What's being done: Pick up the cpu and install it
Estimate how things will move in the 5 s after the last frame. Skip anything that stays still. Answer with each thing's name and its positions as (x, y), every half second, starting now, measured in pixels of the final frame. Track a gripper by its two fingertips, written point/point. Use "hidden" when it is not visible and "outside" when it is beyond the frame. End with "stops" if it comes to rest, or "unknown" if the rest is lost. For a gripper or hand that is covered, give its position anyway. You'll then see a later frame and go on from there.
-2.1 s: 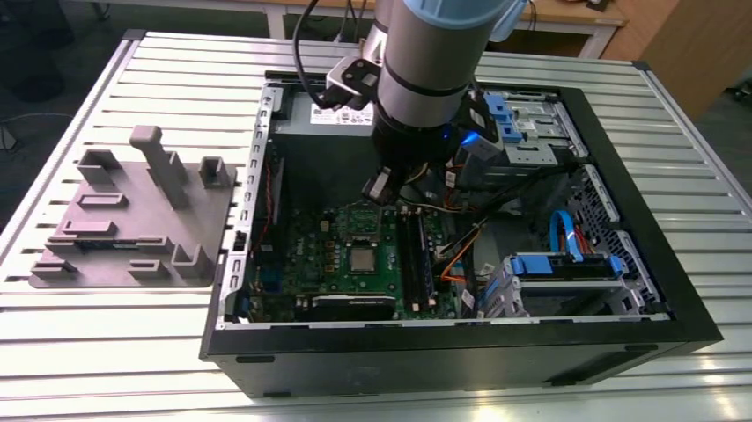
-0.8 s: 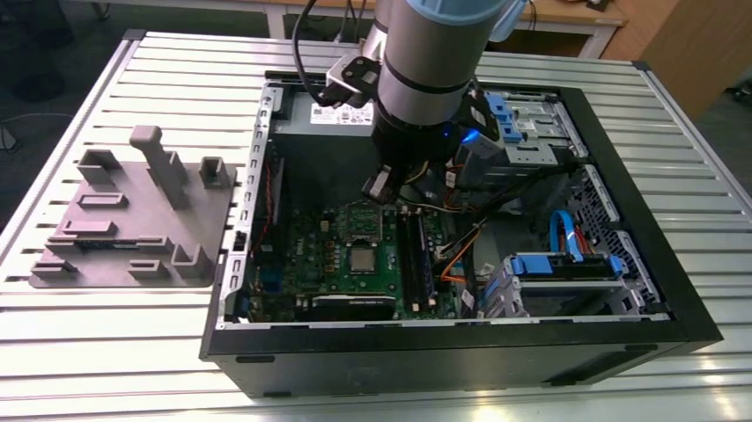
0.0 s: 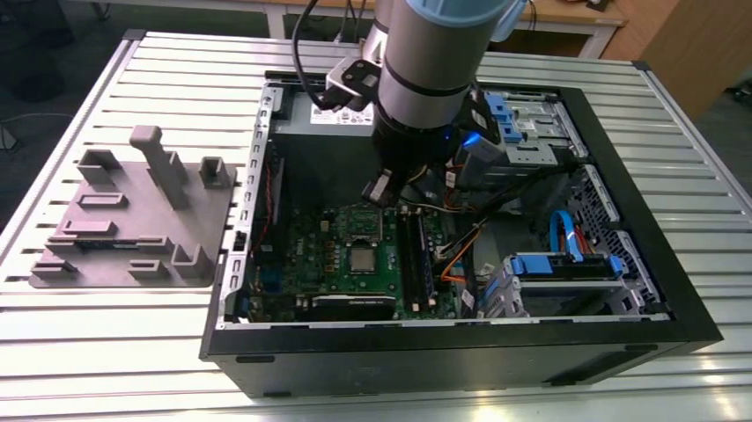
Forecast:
gripper: (392, 204)/(392, 204) (393, 206)/(393, 206) (393, 208)/(393, 208) (393, 209)/(393, 209) (393, 210)/(393, 210) (393, 212)/(393, 212) (393, 214)/(393, 214) (394, 215)/(393, 216) stops

